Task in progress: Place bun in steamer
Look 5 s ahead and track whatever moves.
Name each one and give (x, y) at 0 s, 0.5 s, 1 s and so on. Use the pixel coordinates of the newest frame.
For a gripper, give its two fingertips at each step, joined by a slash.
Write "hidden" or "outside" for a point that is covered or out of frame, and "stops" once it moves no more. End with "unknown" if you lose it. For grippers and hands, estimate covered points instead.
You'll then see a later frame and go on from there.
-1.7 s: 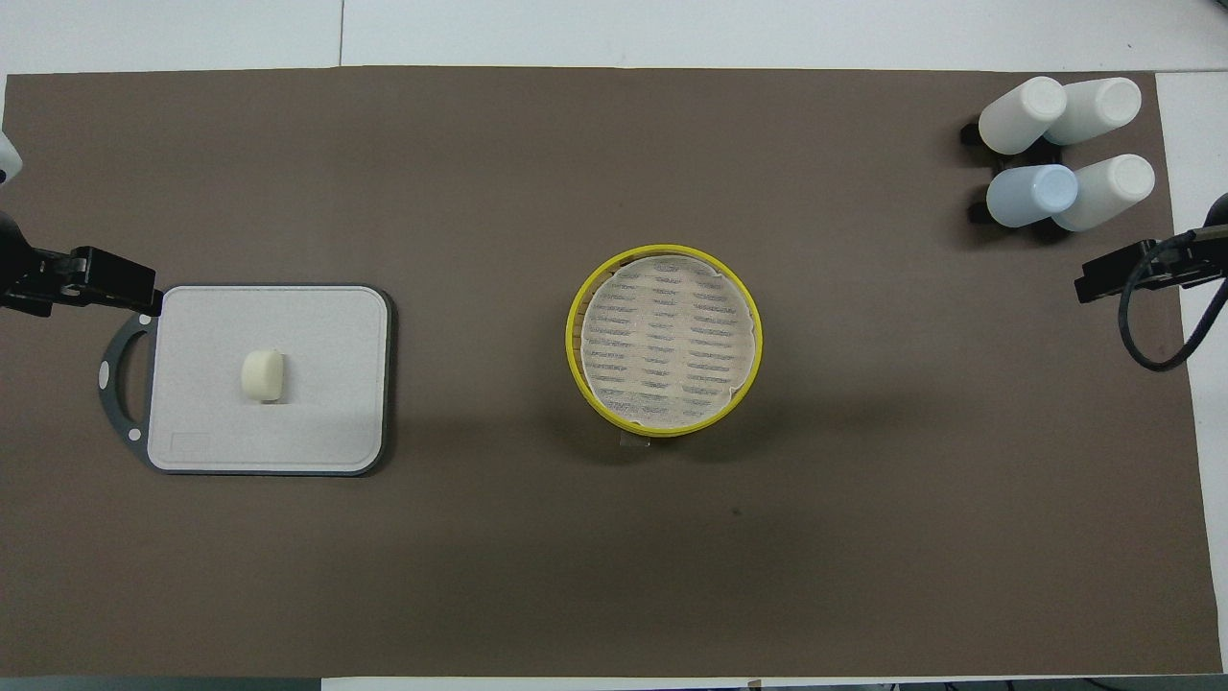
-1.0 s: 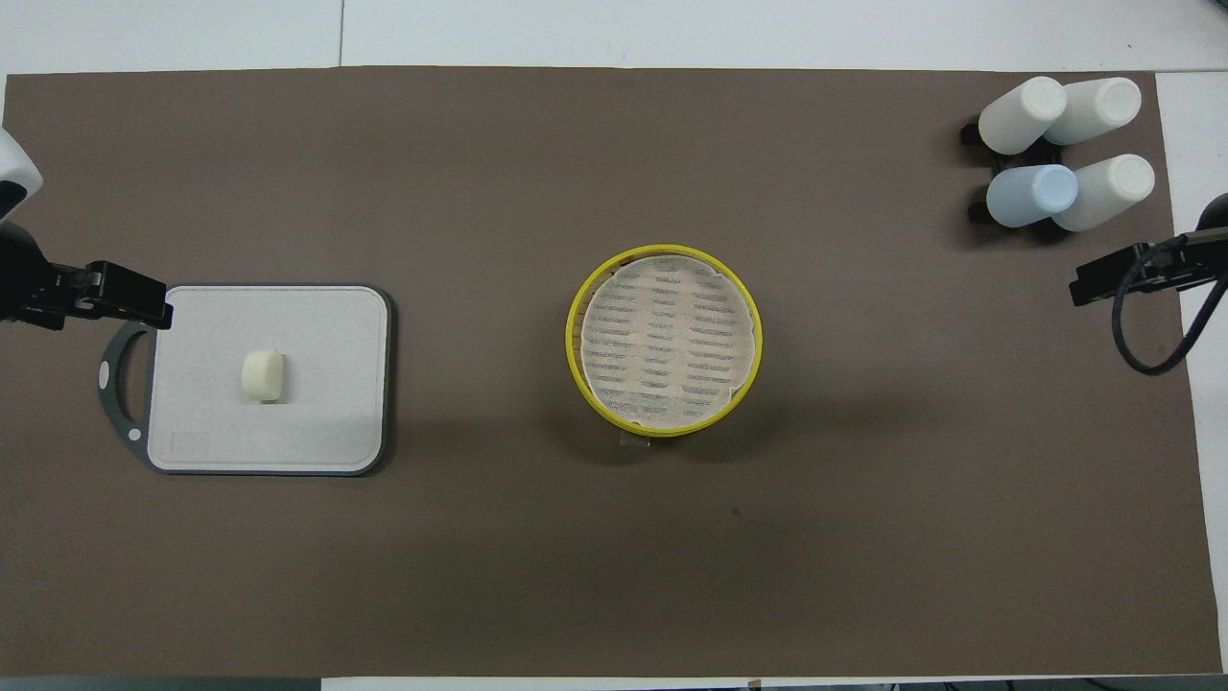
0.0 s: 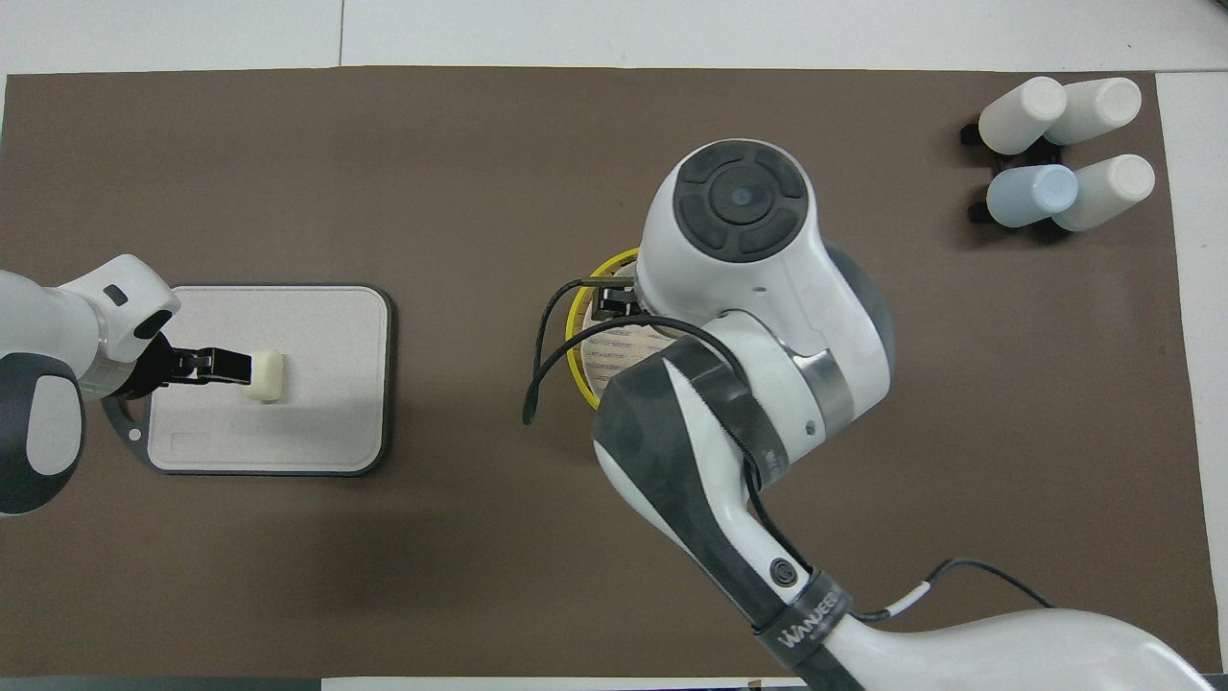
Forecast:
white bun: (263, 376) (263, 376) (263, 376) (264, 376) (267, 374) (300, 330) (451, 302) (598, 305) (645, 319) hidden hidden
yellow-rimmed steamer lid: (664, 340) (664, 340) (664, 340) (696, 319) (755, 281) hidden (1051, 189) (1055, 198) (1056, 205) (1053, 211) (1001, 224)
robot's left gripper: (242, 373)/(165, 376) (269, 359)/(198, 361) (283, 370)/(216, 372) (295, 373)/(237, 373) (285, 371)/(258, 371) (305, 318)/(277, 323) (465, 276)/(435, 287) (617, 292)/(589, 303) (659, 316)/(631, 326) (665, 336)/(635, 346) (676, 321)/(612, 346)
robot's right gripper: (709, 323)/(626, 318) (641, 339)/(564, 333) (611, 351)/(543, 347) (587, 343)/(566, 342) (640, 293)/(631, 293) (892, 187)/(882, 188) (977, 182)/(967, 182) (972, 194)/(962, 195) (977, 198)/(967, 199) (975, 207)/(965, 208) (968, 209)/(958, 209)

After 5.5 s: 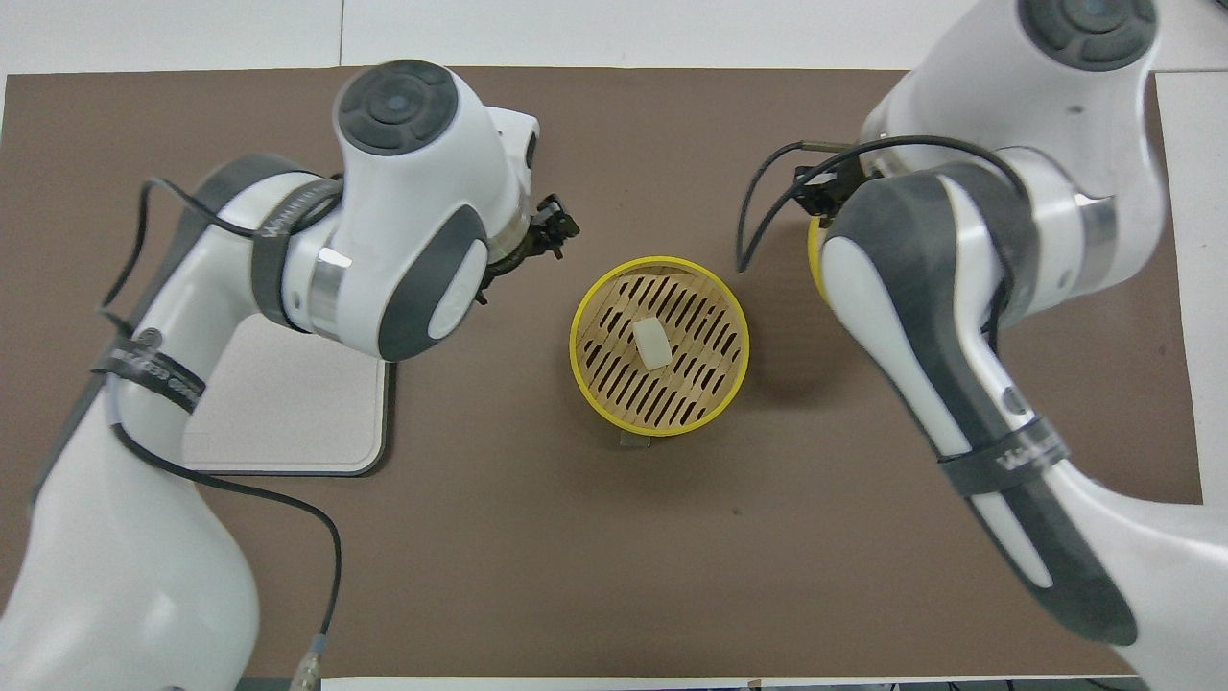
yellow-rimmed steamer lid: (915, 242) (719, 310) (667, 326) (658, 332) stops
robot's left gripper: (561, 254)/(493, 295) (374, 232)/(296, 271) (196, 270)/(105, 294) (140, 303)/(41, 321) (162, 332)/(65, 346) (161, 327)/(64, 338) (162, 320)/(66, 323) stops
robot's right gripper: (843, 219)/(833, 218) (607, 290)/(599, 288) (579, 302)/(571, 300) (565, 318)/(557, 316) (567, 318)/(560, 317) (578, 308)/(571, 307) (581, 316)/(573, 314) (574, 329)/(567, 328) (578, 332)/(560, 329) (697, 278)/(619, 268) (992, 220)/(898, 235)

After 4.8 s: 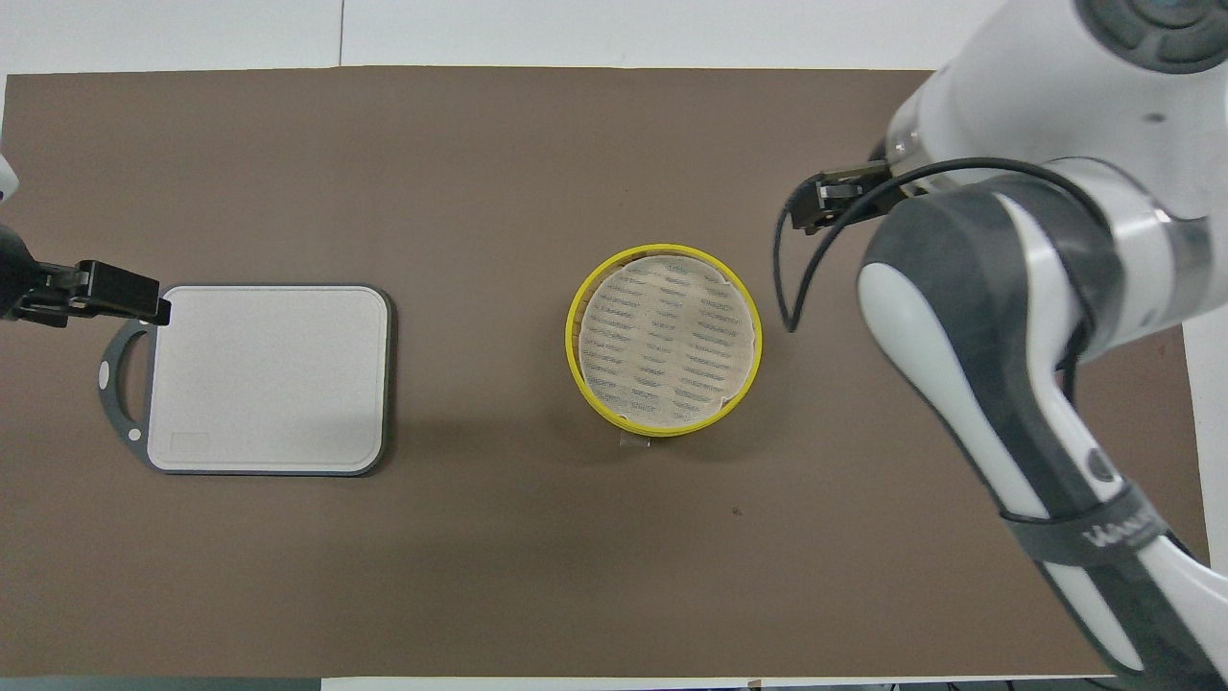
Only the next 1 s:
robot's right gripper: (898, 214)/(807, 225) (1113, 254)/(1014, 263) (1158, 272)/(1057, 276)

